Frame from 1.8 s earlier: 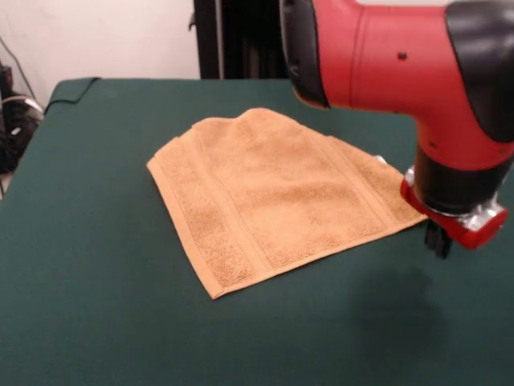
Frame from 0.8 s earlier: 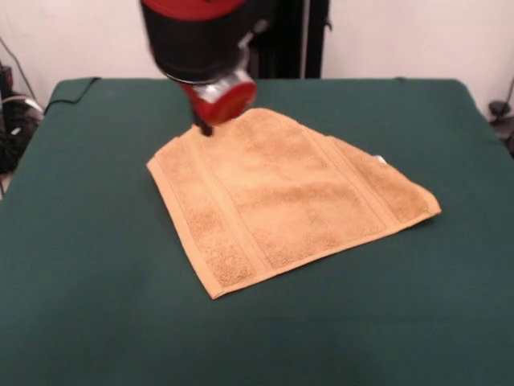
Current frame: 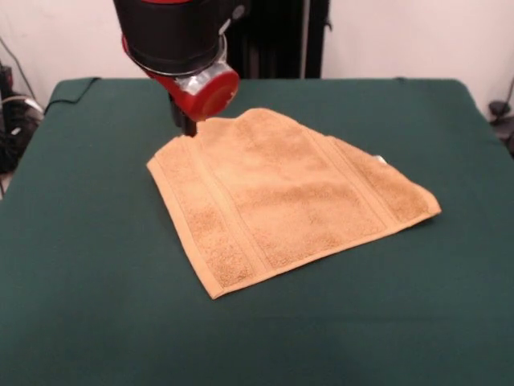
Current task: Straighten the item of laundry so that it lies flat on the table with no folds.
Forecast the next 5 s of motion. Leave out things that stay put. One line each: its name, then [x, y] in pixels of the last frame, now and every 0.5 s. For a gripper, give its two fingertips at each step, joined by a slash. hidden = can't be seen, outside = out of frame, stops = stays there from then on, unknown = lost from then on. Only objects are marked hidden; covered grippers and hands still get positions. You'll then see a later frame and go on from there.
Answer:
gripper: [188, 133]/[188, 133] [206, 156]/[206, 156] [212, 168]/[212, 168] [198, 212]/[198, 212] [203, 259]/[203, 259] [223, 297]/[219, 293] [252, 314]/[225, 291] [271, 308]/[242, 285] [267, 292]/[238, 268] [251, 242]/[223, 217] [246, 201]/[219, 177]

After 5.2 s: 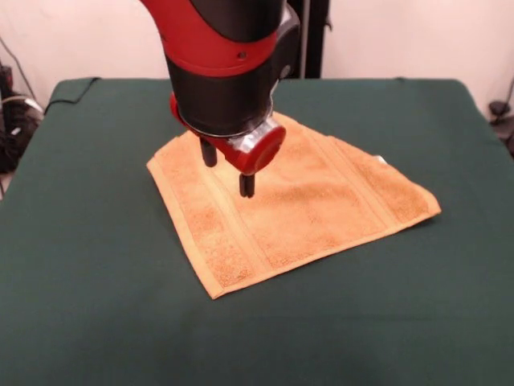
gripper: [243, 193]/[217, 170] [235, 205]/[210, 182] [221, 212]/[197, 190] [214, 218]/[191, 196] [216, 236]/[193, 214] [229, 252]/[207, 231] [247, 263]/[224, 243] [247, 265]/[223, 246] [246, 265]/[223, 246] [236, 260]/[236, 260] [236, 260]/[236, 260]

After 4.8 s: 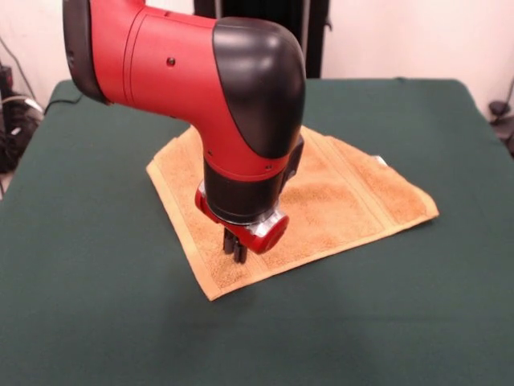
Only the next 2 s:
orange towel: [275, 199] [275, 199] [274, 202] [272, 207] [271, 219]
gripper: [236, 260]/[236, 260] [235, 262]/[235, 262] [234, 267]/[234, 267] [233, 278]/[233, 278] [231, 290]/[231, 290]

